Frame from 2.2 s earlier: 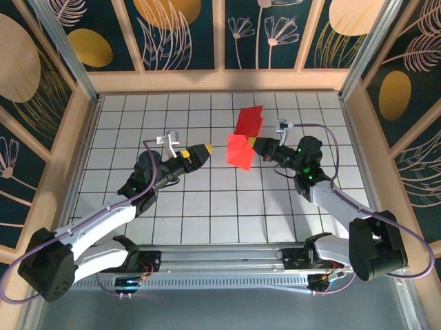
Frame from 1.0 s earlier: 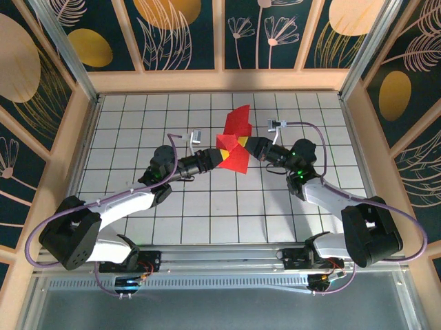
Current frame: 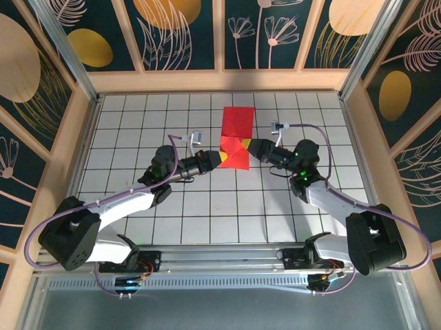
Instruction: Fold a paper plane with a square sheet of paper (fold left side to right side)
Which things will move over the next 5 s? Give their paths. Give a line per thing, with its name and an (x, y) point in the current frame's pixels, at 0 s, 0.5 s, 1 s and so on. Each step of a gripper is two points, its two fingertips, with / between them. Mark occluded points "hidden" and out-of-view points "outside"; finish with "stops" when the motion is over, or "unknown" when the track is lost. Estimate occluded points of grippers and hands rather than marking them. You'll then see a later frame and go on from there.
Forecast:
red paper sheet: (236, 138) (227, 137) (209, 152) (207, 170) (218, 177) stops
robot's left gripper: (226, 155)/(226, 155) (222, 153)/(222, 153) (205, 161)/(205, 161) (210, 184)/(210, 184) (226, 190)/(232, 192) (232, 177)/(245, 179) (196, 168)/(211, 162) (188, 174)/(200, 164) (189, 175)/(201, 166) (199, 180)/(205, 176) (205, 182)/(209, 179)
robot's right gripper: (243, 141)/(243, 142) (258, 141)/(266, 143) (283, 153)/(303, 158) (289, 157)/(309, 163) (286, 159)/(305, 165) (278, 161)/(291, 165) (250, 173)/(253, 175) (233, 177)/(233, 177) stops

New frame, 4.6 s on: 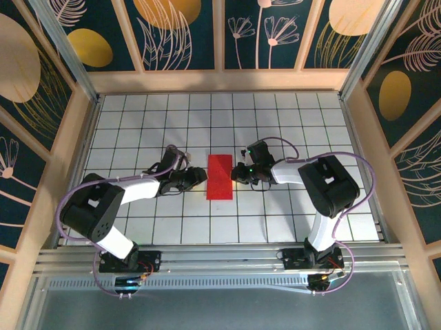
robot's left gripper: (201, 181)/(206, 177) (206, 182)/(210, 180) (207, 183)/(211, 181) (208, 183)/(211, 181) (207, 181)/(212, 178) (208, 179)/(209, 179) (209, 178)/(209, 178) (212, 178)/(212, 178) (212, 179)/(212, 179) (212, 179)/(212, 179) (202, 172)/(208, 169)
robot's right gripper: (231, 178)/(232, 178) (232, 178)/(232, 178) (232, 178)/(232, 178) (232, 178)/(232, 178) (232, 178)/(232, 178) (232, 178)/(232, 178) (235, 165)/(243, 166) (220, 197)/(234, 188) (216, 199)/(226, 189) (220, 193)/(220, 193) (225, 196)/(225, 196)

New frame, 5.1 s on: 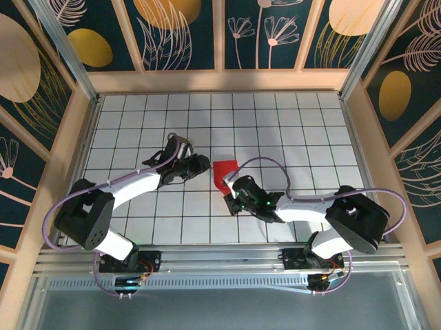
robot's left gripper: (204, 168)/(209, 165) (224, 166)/(225, 166) (224, 172)/(224, 172) (224, 172)/(224, 172) (224, 171)/(225, 171) (225, 171)/(225, 171) (225, 171)/(225, 171) (225, 171)/(225, 171) (225, 171)/(225, 171) (217, 158)/(220, 158) (212, 181)/(212, 181)
robot's right gripper: (227, 196)/(227, 196) (227, 198)/(227, 198) (228, 198)/(228, 198) (232, 197)/(232, 197) (233, 194)/(233, 194) stops

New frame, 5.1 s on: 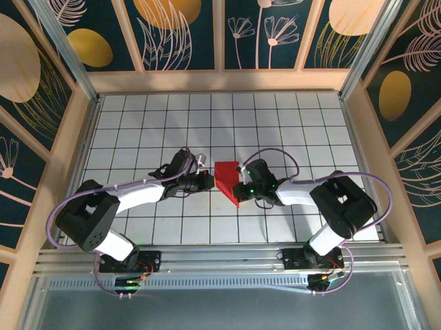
robot's left gripper: (214, 183)/(214, 183) (224, 181)/(224, 181) (225, 183)/(225, 183) (223, 185)/(223, 185) stops
robot's right gripper: (234, 192)/(234, 192) (234, 192)/(234, 192) (234, 191)/(234, 191) (233, 191)/(234, 191) (233, 191)/(233, 191) (232, 190)/(236, 189) (236, 184)/(237, 184) (233, 197)/(233, 197) (233, 202)/(233, 203) stops

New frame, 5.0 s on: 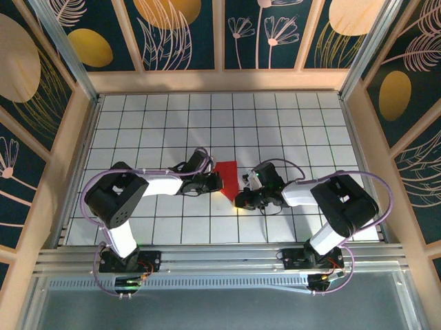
robot's left gripper: (221, 185)/(221, 185) (221, 186)/(221, 186) (229, 192)/(229, 192) (231, 192)/(231, 192) (229, 192)/(229, 192) (226, 191)/(227, 191) (225, 191)/(225, 191) (215, 183)/(215, 183) (200, 173)/(201, 173) (220, 178)/(220, 178) (221, 184)/(221, 184)

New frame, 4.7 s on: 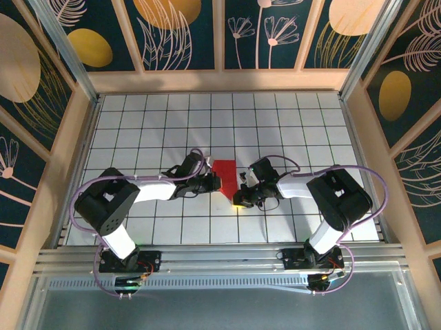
robot's left gripper: (220, 184)/(220, 184) (220, 185)/(220, 185) (220, 184)/(220, 184) (220, 184)/(220, 184) (219, 184)/(220, 184) (219, 184)/(219, 184) (220, 183)/(220, 183) (219, 179)/(222, 179) (200, 165)/(209, 161) (196, 169)/(204, 165) (195, 170)/(205, 165)
robot's right gripper: (233, 205)/(233, 205) (233, 204)/(233, 204) (230, 192)/(230, 192) (225, 197)/(226, 197) (225, 196)/(225, 196) (229, 198)/(229, 198) (239, 202)/(240, 202) (245, 190)/(251, 191) (235, 179)/(244, 178) (231, 178)/(236, 177) (233, 179)/(233, 179)

